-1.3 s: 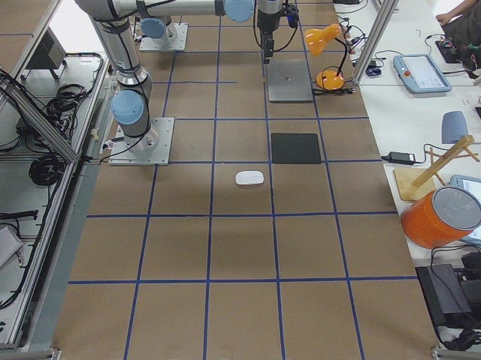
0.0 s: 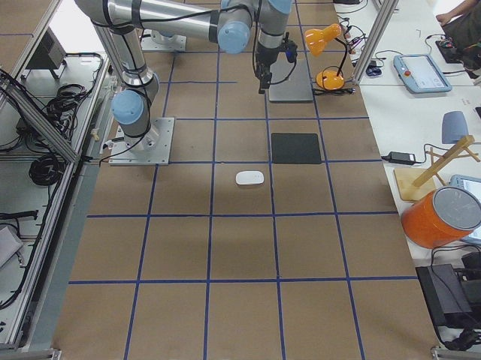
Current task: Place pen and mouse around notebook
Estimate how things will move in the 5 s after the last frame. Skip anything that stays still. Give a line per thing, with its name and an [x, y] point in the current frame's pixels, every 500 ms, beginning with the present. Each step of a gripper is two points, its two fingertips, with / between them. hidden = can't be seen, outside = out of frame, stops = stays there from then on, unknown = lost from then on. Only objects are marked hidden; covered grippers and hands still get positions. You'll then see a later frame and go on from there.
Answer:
white computer mouse: [250, 178] [250, 178] [250, 178] [250, 178] [250, 178] [256, 170] [272, 154] [284, 141] [291, 140] stops
pink pen: hidden hidden [240, 13] [240, 13] [240, 13] [243, 14] [249, 18] [254, 27] [259, 47] [256, 59] [253, 70]
right gripper: [262, 94]/[262, 87] [260, 137]/[260, 130] [258, 176]/[258, 168] [255, 184]/[255, 175] [252, 186]/[252, 176] [256, 178]/[256, 169] [272, 161]/[272, 152] [285, 148]/[285, 139] [291, 145]/[291, 137] [293, 138]/[293, 129] [294, 130]/[294, 122]
left gripper: outside outside [245, 15]/[245, 11] [244, 16]/[244, 12] [243, 16]/[243, 12] [245, 16]/[246, 13] [250, 19]/[252, 17] [255, 26]/[258, 25] [259, 45]/[263, 46] [256, 56]/[260, 57] [252, 68]/[257, 68]

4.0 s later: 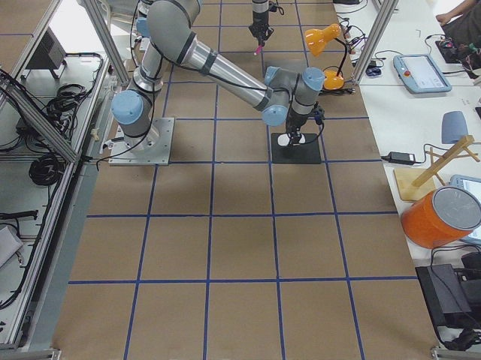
pink pen: [259, 48] [256, 59] [253, 70] [250, 81] stops
right gripper: [292, 145]/[292, 137] [293, 137]/[293, 129] [294, 130]/[294, 122] [295, 122]/[295, 113] [281, 94]/[281, 87] [267, 67]/[267, 61] [266, 62]/[266, 56] [266, 59]/[266, 53] stops
left gripper: [259, 46]/[263, 47] [255, 57]/[260, 57] [252, 68]/[256, 68] [248, 79]/[253, 79] [243, 74]/[254, 75] [237, 69]/[255, 72] outside outside outside outside outside

